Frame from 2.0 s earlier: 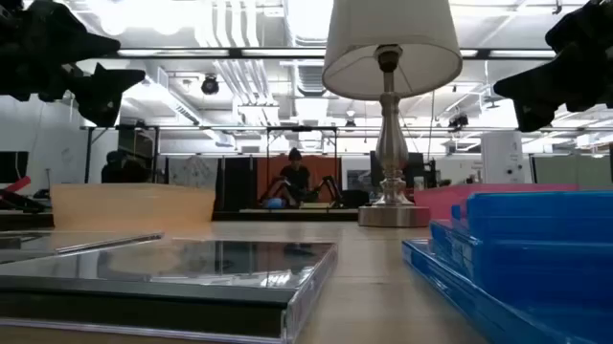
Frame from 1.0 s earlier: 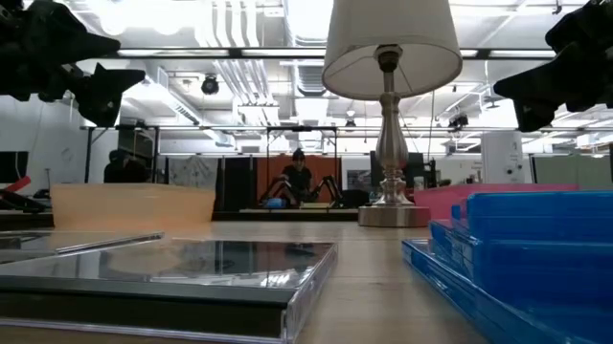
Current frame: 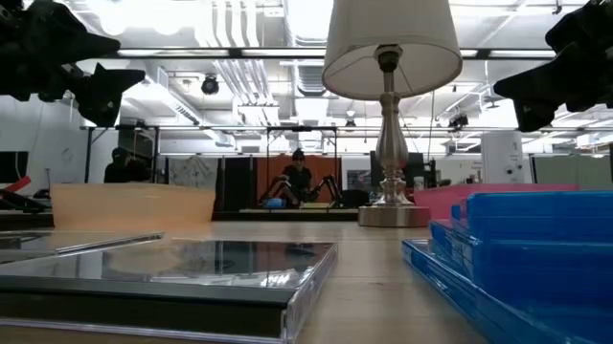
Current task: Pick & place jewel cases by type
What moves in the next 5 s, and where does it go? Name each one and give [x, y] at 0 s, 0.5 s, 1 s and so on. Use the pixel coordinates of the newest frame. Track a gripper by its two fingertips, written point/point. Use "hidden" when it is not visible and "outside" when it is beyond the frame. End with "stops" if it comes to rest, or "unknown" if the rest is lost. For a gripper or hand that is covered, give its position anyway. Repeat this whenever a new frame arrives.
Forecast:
robot's left gripper: [141, 91]/[119, 67] [141, 91]/[119, 67] [141, 91]/[119, 67] [141, 91]/[119, 67] [141, 91]/[119, 67] [141, 91]/[119, 67] [141, 90]/[119, 67] [143, 63]/[125, 27] [141, 62]/[127, 23] [140, 59]/[127, 22] [137, 5]/[136, 4]
robot's right gripper: [495, 89]/[494, 89] [495, 89]/[494, 89] [495, 89]/[494, 89] [495, 89]/[494, 89] [495, 89]/[495, 89] [495, 89]/[494, 89] [494, 82]/[493, 82] [482, 38]/[482, 39] [483, 32]/[483, 32] stops

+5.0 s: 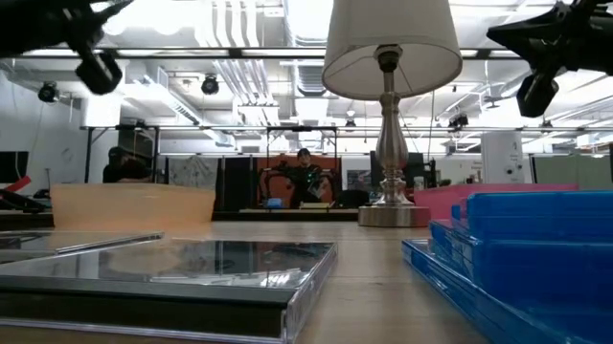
robot's left gripper: [137, 5]/[136, 4] outside outside outside outside outside outside outside outside outside outside
robot's right gripper: [484, 32]/[484, 32] outside outside outside outside outside outside outside outside outside outside

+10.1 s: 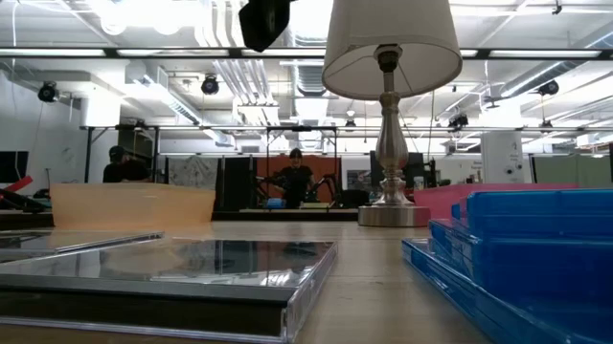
robot's left gripper: outside [343, 33]/[350, 1] [360, 109]/[370, 82] [381, 136]/[395, 108] [438, 127]/[439, 126] [433, 159]/[433, 158] [433, 160]/[433, 160] [439, 154]/[439, 154] [456, 158]/[456, 158] [441, 193]/[441, 193] [457, 192]/[457, 192]

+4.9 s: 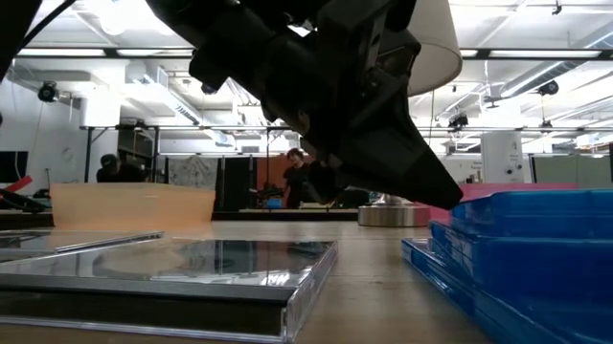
translucent blue disc case: [550, 213] [551, 213] [550, 213] [549, 206] [540, 185] [526, 160] [512, 134] [466, 102] [419, 70] [379, 53] [343, 45]
robot's left gripper: [456, 194]/[456, 194] [460, 188]/[460, 188] [467, 181]/[467, 181] [465, 184]/[465, 184] [466, 183]/[466, 183] [473, 173]/[473, 173] [494, 136]/[494, 136] [437, 5]/[437, 5] outside outside outside
robot's right gripper: outside outside outside outside outside outside outside outside [522, 70]/[519, 67] [444, 33]/[442, 30] [410, 12]/[409, 10]

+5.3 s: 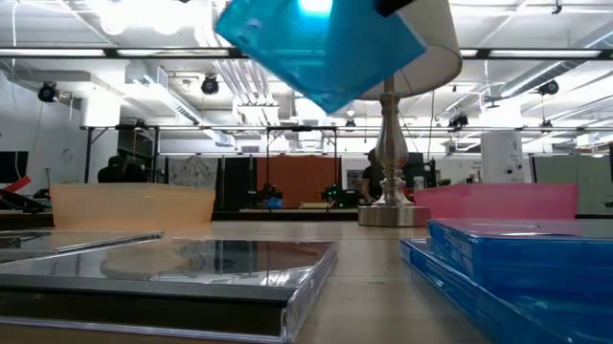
translucent blue disc case: [321, 40] [263, 60] [221, 83] [203, 109] [199, 114] [199, 114] [199, 115] [199, 83] [199, 43] [199, 19] hidden
robot's right gripper: [372, 12]/[371, 10] [300, 43]/[299, 41] [265, 88]/[264, 86] [241, 109]/[240, 106] [238, 116]/[237, 114] [243, 123]/[242, 121] [240, 117]/[239, 115] [223, 108]/[223, 106] [231, 68]/[230, 66] outside outside

